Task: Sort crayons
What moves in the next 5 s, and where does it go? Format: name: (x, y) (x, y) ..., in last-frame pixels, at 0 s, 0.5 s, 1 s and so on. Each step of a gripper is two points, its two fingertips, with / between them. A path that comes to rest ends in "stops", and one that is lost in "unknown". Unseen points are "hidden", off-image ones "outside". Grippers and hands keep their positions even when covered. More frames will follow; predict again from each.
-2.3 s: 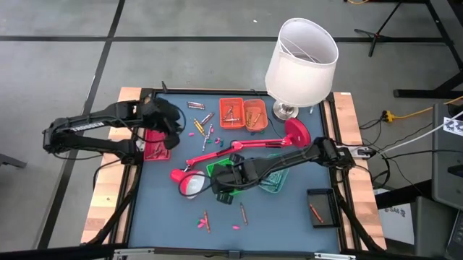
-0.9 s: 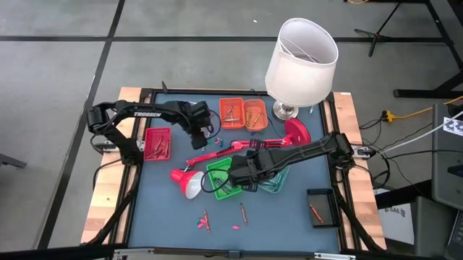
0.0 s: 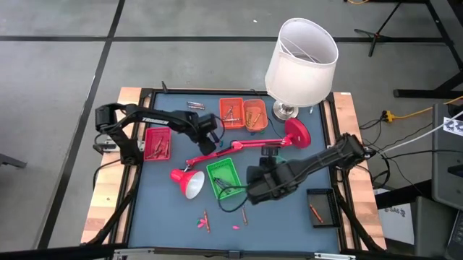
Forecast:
robot's left gripper: (204, 140)/(207, 144) (203, 142)/(206, 146) (204, 144)/(205, 145) (204, 135)/(205, 135) (223, 117)/(224, 117) (228, 109)/(229, 111) (211, 107)/(214, 110) (197, 119)/(197, 121) (199, 126)/(198, 130) stops
robot's right gripper: (260, 170)/(260, 163) (281, 164)/(282, 158) (273, 169)/(274, 163) (270, 171)/(271, 165) stops

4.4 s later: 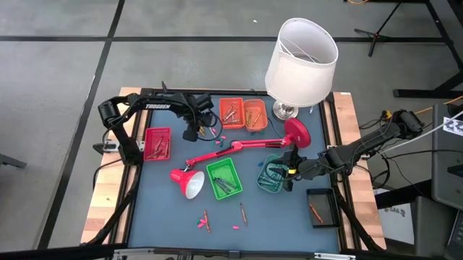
yellow crayon: (200, 129) (200, 129) (200, 129) (200, 129) hidden hidden hidden hidden (250, 117) stops
robot's left gripper: (201, 125)/(200, 129) (200, 126)/(199, 130) (196, 129)/(195, 132) (196, 129)/(195, 132) (196, 131)/(195, 131) (202, 135)/(202, 135) (247, 117)/(247, 118) (253, 116)/(254, 117) (238, 105)/(239, 109) (211, 115)/(211, 119) (211, 127)/(210, 130)

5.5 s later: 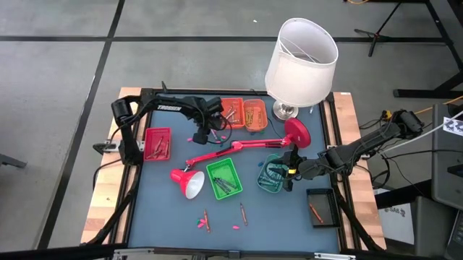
silver crayon: (213, 133) (213, 133) (213, 133) (213, 133) (214, 134) hidden hidden hidden hidden (229, 117) (229, 117)
yellow crayon: hidden hidden hidden hidden hidden hidden hidden (184, 129) (180, 132) (175, 134) (176, 134)
robot's left gripper: (211, 129)/(210, 132) (211, 129)/(210, 132) (214, 126)/(213, 130) (212, 126)/(210, 130) (210, 130)/(208, 133) (208, 132)/(208, 132) (205, 134)/(205, 134) (225, 125)/(225, 125) (225, 114)/(225, 116) (212, 110)/(214, 113) (190, 120)/(191, 123)

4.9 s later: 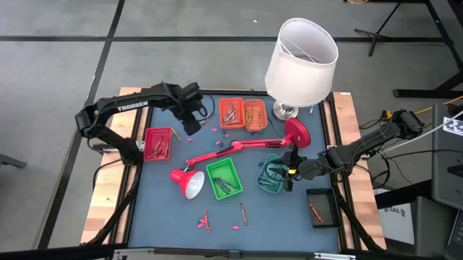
robot's left gripper: (191, 119)/(193, 122) (185, 129)/(185, 132) (178, 138)/(176, 141) (178, 135)/(177, 138) (180, 135)/(178, 137) (180, 136)/(179, 138) (180, 138)/(178, 140) (181, 138)/(180, 139) (188, 135)/(188, 135) (223, 112)/(223, 112) (249, 107)/(250, 107)

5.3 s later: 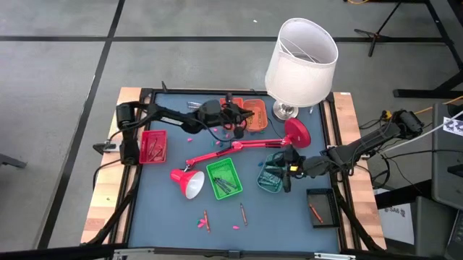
robot's left gripper: (254, 112)/(254, 112) (253, 113)/(253, 115) (251, 116)/(252, 120) (230, 133)/(230, 137) (213, 169)/(212, 173) (208, 184)/(207, 188) (206, 188)/(205, 192) stops
robot's right gripper: (265, 170)/(266, 164) (257, 172)/(258, 167) (247, 196)/(249, 190) (247, 212)/(250, 207) (244, 213)/(247, 208) (240, 211)/(243, 206) (240, 211)/(243, 206) stops

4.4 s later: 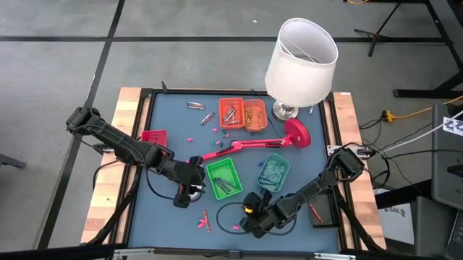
robot's left gripper: (206, 188)/(205, 192) (206, 188)/(205, 192) (207, 187)/(205, 192) (225, 176)/(224, 181) (229, 175)/(228, 180) (229, 176)/(228, 182) (229, 178)/(229, 180) (229, 179)/(229, 180) (229, 177)/(229, 178) (215, 162)/(215, 162) (174, 149)/(175, 149)
robot's right gripper: (243, 207)/(244, 206) (241, 207)/(241, 207) (239, 198)/(239, 197) (228, 176)/(228, 175) (220, 177)/(221, 175) (219, 177)/(219, 175) (218, 179)/(219, 177) (218, 179)/(219, 178) (219, 179)/(220, 172) (238, 168)/(241, 158) (249, 176)/(250, 166)

